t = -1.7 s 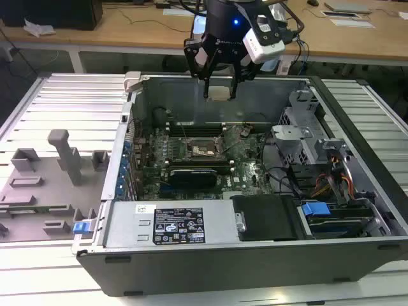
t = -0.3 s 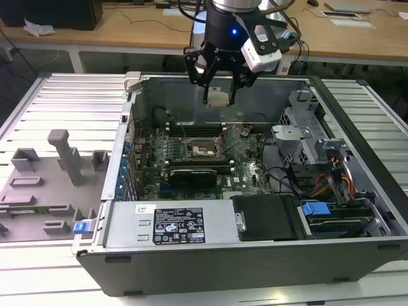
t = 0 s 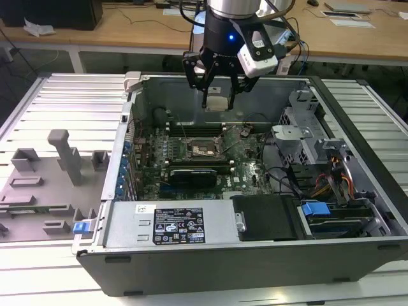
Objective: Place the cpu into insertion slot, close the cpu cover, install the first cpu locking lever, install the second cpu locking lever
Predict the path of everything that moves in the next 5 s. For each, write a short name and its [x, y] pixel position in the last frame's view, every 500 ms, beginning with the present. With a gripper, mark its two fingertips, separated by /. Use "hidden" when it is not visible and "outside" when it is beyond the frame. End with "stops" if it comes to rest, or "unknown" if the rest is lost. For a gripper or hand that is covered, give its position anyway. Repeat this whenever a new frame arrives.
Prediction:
square silver CPU: [217, 104] [217, 106] [217, 108] [217, 109] [218, 110] [218, 112] [219, 113] [219, 114] [220, 116] [220, 118] [221, 119]
gripper: [228, 107]/[206, 106] [229, 110]/[207, 107] [229, 112]/[207, 108] [229, 114]/[208, 108] [229, 116]/[210, 108] [229, 118]/[211, 108] [229, 120]/[213, 109] [229, 121]/[215, 109] [228, 124]/[217, 110] [227, 125]/[219, 111] [225, 128]/[220, 113]

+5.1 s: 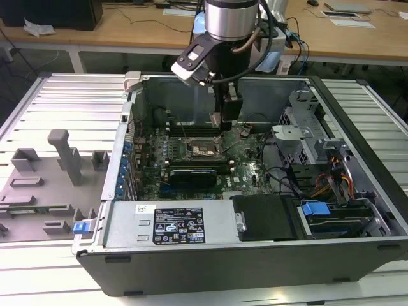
square silver CPU: [221, 120] [214, 122] [209, 124] [207, 127] [206, 130] [205, 132] [205, 134] [205, 136] [204, 139] [204, 142] [203, 144]
gripper: [225, 128]/[221, 114] [219, 131]/[216, 116] [213, 132]/[210, 118] [210, 135]/[208, 121] [210, 139]/[207, 124] [209, 140]/[206, 126] [208, 143]/[205, 128] [208, 144]/[205, 129] [207, 147]/[204, 132] [206, 150]/[203, 135] [205, 152]/[203, 138]

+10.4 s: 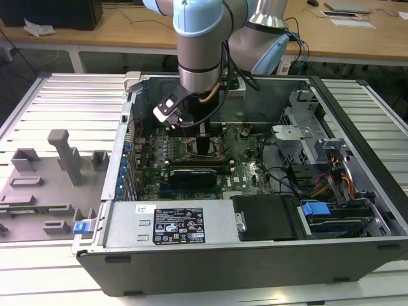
gripper: [203, 154]/[202, 138] [203, 153]/[202, 138] [203, 151]/[202, 141] [203, 147]/[203, 145] [203, 146]/[203, 146] [204, 147]/[204, 147] [204, 147]/[204, 147] [204, 145]/[204, 145] [204, 139]/[204, 139] [205, 134]/[205, 134] [205, 128]/[205, 128]

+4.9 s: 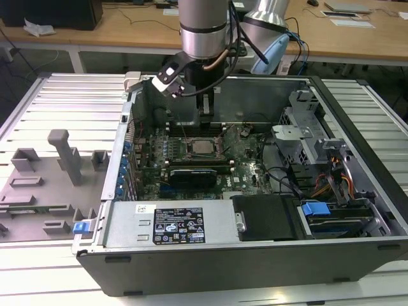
gripper: [205, 129]/[205, 129] [206, 127]/[206, 127] [204, 127]/[204, 127] [206, 127]/[206, 127] [206, 127]/[206, 127] [206, 127]/[206, 127] [210, 127]/[210, 127] [228, 127]/[228, 127] [242, 127]/[242, 127] [245, 129]/[245, 129] [245, 134]/[245, 134]

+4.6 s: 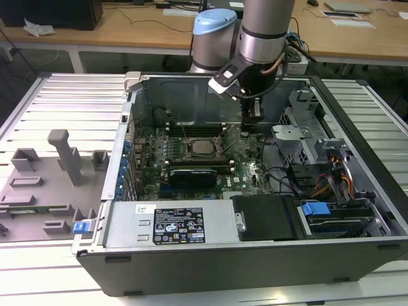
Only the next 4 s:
metal CPU socket cover: [223, 136] [223, 136] [222, 135] [222, 135] [220, 135] [219, 135] [216, 136] [209, 142] [203, 147]
gripper: [246, 130]/[246, 130] [245, 135]/[245, 135] [243, 136]/[243, 135] [237, 136]/[237, 135] [236, 136]/[236, 135] [230, 136]/[230, 135] [226, 136]/[226, 135] [224, 136]/[224, 135] [222, 136]/[222, 135]

